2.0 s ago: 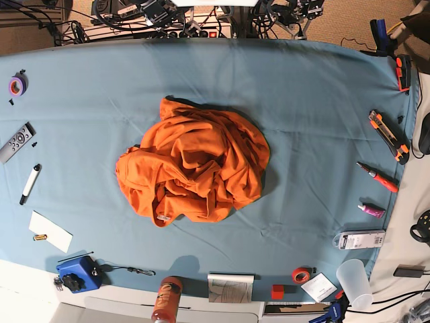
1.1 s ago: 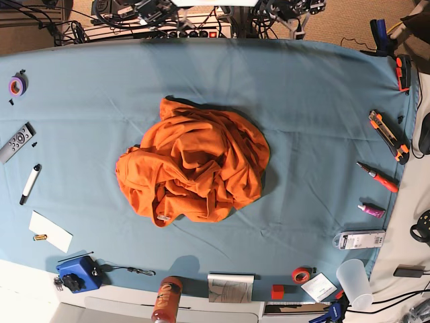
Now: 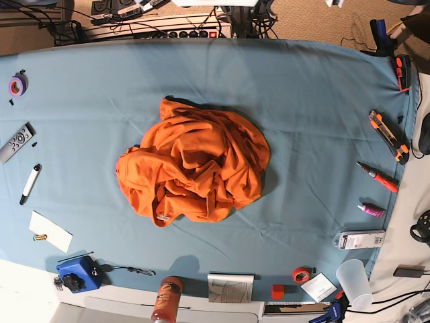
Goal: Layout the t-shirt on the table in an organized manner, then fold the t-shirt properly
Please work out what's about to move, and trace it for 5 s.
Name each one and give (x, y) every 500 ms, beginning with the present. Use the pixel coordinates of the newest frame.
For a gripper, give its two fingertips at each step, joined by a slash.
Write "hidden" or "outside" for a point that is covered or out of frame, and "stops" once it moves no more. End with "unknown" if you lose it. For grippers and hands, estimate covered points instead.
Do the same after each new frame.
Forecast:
orange t-shirt: (194, 164) (194, 164) (194, 164) (194, 164) (194, 164) (194, 164) (195, 164) (187, 169) (174, 157) (165, 154) (165, 154)
robot's left gripper: outside outside (349, 32)/(349, 32) (359, 103)/(347, 101) (309, 135)/(293, 128) (289, 145)/(273, 137) (293, 146)/(277, 138) (293, 146)/(277, 138) (284, 148)/(269, 139) (255, 135)/(240, 125) (250, 139)/(227, 133)
robot's right gripper: outside outside (89, 54)/(88, 54) (77, 78)/(70, 81) (93, 117)/(79, 123) (138, 152)/(127, 162) (156, 170)/(156, 170) (81, 205)/(80, 205) (46, 147)/(46, 147) (32, 124)/(32, 124) (34, 123)/(34, 123)

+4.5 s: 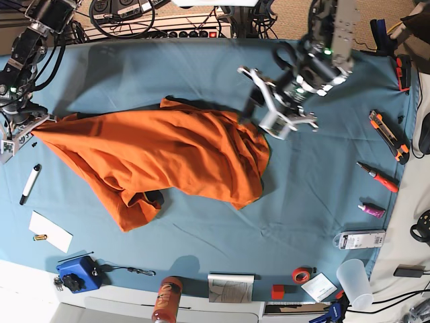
orange t-shirt: (165, 154) (165, 154) (165, 154) (167, 157) (182, 162) (191, 164) (190, 163) (190, 163) (194, 161) (202, 157) (210, 154)
robot's left gripper: (255, 135)/(240, 125) (250, 139)/(227, 133) (254, 134)/(232, 131) (248, 140)/(247, 140) (325, 193)/(323, 193) (337, 185)/(319, 184) (288, 133)/(271, 130) (291, 127)/(275, 125) (274, 127)/(257, 123) (287, 123)/(286, 123) (334, 123)/(333, 123)
robot's right gripper: (32, 124)/(32, 124) (34, 123)/(34, 123) (34, 122)/(34, 122) (34, 124)/(34, 124) (40, 128)/(39, 128) (40, 128)/(40, 128) (40, 128)/(40, 128) (40, 127)/(40, 127) (40, 127)/(40, 127) (39, 144)/(39, 144) (32, 184)/(32, 184)

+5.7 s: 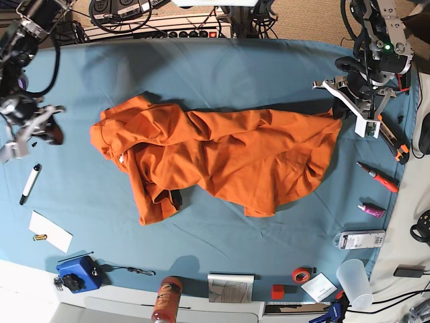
orange t-shirt: (214, 151) (214, 151) (214, 151) (219, 160) (190, 187) (222, 188) (263, 176) (265, 172) (265, 172) (265, 172) (263, 177)
robot's left gripper: (339, 120)/(338, 120) (339, 121)/(338, 121) (340, 122)/(338, 122) (340, 122)/(338, 122) (353, 166)/(351, 165) (398, 216)/(396, 216) (390, 188)/(389, 187) (383, 157)/(382, 156) stops
robot's right gripper: (65, 135)/(64, 135) (144, 108)/(133, 114) (145, 106)/(142, 107) (121, 167)/(120, 167) (53, 218)/(52, 219) (16, 280)/(15, 280) (41, 245)/(41, 245) (137, 196)/(137, 196) (257, 162)/(249, 176) (267, 142)/(259, 155) (278, 196)/(277, 197)

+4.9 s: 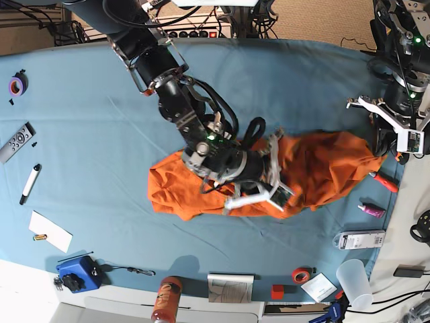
orange t-shirt: (265, 174) (255, 191) (229, 182) (232, 171) (228, 201) (245, 230) (258, 222) (257, 215) (248, 221) (249, 236) (248, 230)
robot's left gripper: (382, 156)/(380, 156) (375, 153)/(373, 153) (380, 170)/(379, 170) (379, 181)/(377, 180) (403, 241)/(401, 241) (421, 277)/(419, 277) (421, 262)/(419, 262) outside outside outside outside
robot's right gripper: (278, 181)/(277, 182) (205, 232)/(204, 233) (105, 200)/(103, 200) (90, 188)/(89, 189) (68, 254)/(67, 254) (82, 310)/(81, 310) (93, 296)/(92, 296) (96, 277)/(95, 277) (75, 299)/(74, 299) outside outside

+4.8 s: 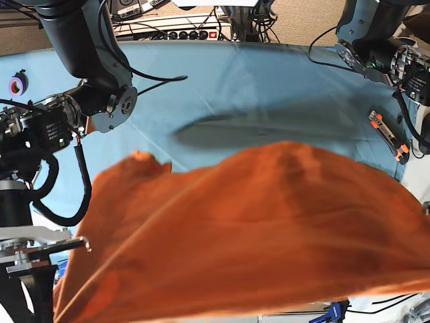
orange t-shirt: (246, 231) (250, 230) (255, 217) (251, 202) (218, 210) (208, 204) stops
robot's left gripper: outside outside outside outside (320, 297)/(319, 297) (301, 305)/(283, 303) (311, 279)/(293, 277) (326, 216)/(310, 215) (321, 204)/(304, 203) (316, 205)/(300, 203) (316, 205)/(300, 203)
robot's right gripper: outside (85, 321)/(83, 322) outside (91, 317)/(90, 317) (82, 276)/(82, 276) (88, 283)/(77, 281) (76, 267)/(64, 268) (95, 170)/(84, 171) (130, 135)/(119, 134) (131, 137)/(121, 134) (151, 139)/(142, 136)

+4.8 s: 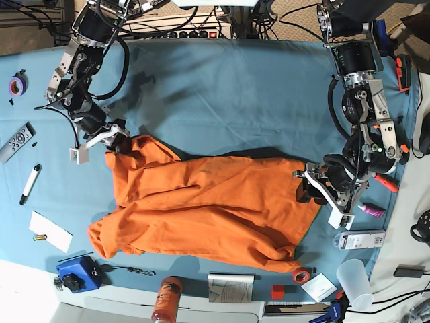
orange t-shirt: (208, 205) (208, 205) (208, 205) (216, 217) (220, 222) (217, 224) (214, 226) (216, 209) (205, 175) (201, 152) (202, 148)
robot's left gripper: (316, 205)/(300, 203) (316, 205)/(300, 203) (323, 202)/(306, 201) (316, 156)/(301, 153) (307, 170)/(290, 157) (309, 181)/(292, 167) (325, 180)/(324, 179) (335, 168)/(333, 167) (331, 130)/(330, 129) (331, 108)/(330, 107) (339, 98)/(337, 97)
robot's right gripper: (137, 139)/(127, 137) (153, 137)/(152, 137) (130, 155)/(129, 155) (115, 211)/(114, 211) (108, 230)/(106, 230) (108, 229)/(107, 229) (105, 228)/(104, 228) (87, 184)/(85, 184) (52, 128)/(51, 128) (62, 83)/(60, 83) (63, 91)/(61, 92)

